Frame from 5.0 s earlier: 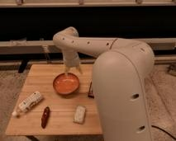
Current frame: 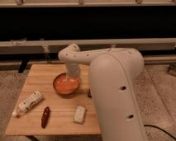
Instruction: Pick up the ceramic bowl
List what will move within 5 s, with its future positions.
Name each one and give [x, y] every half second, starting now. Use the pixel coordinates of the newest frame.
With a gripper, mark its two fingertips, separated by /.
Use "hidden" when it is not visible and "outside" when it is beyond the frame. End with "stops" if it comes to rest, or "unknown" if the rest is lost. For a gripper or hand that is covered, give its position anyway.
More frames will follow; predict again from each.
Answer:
orange ceramic bowl: [66, 84] [66, 84] [66, 84] [66, 84] [66, 84] [66, 84] [63, 84] [61, 85] [60, 84] [60, 83] [60, 82]
robot's right gripper: [67, 82]/[81, 82] [68, 83]/[82, 83] [68, 83]/[81, 83] [67, 84]/[81, 84] [68, 86]/[81, 86] [70, 88]/[81, 88] [73, 86]/[75, 86] [73, 83]/[74, 83] [71, 80]/[72, 80] [70, 78]/[71, 78] [69, 77]/[70, 77]

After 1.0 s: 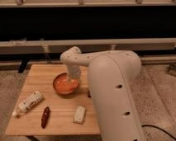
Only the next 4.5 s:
orange ceramic bowl: [66, 84] [66, 84] [66, 84] [66, 84] [63, 84] [61, 85] [60, 84] [60, 83] [60, 82] [59, 81]
robot's right gripper: [68, 83]/[81, 83] [67, 84]/[81, 84] [68, 86]/[81, 86] [70, 88]/[81, 88] [73, 86]/[75, 86] [73, 83]/[74, 83] [71, 80]/[72, 80] [70, 78]/[71, 78] [69, 77]/[70, 77] [69, 76]/[70, 76]

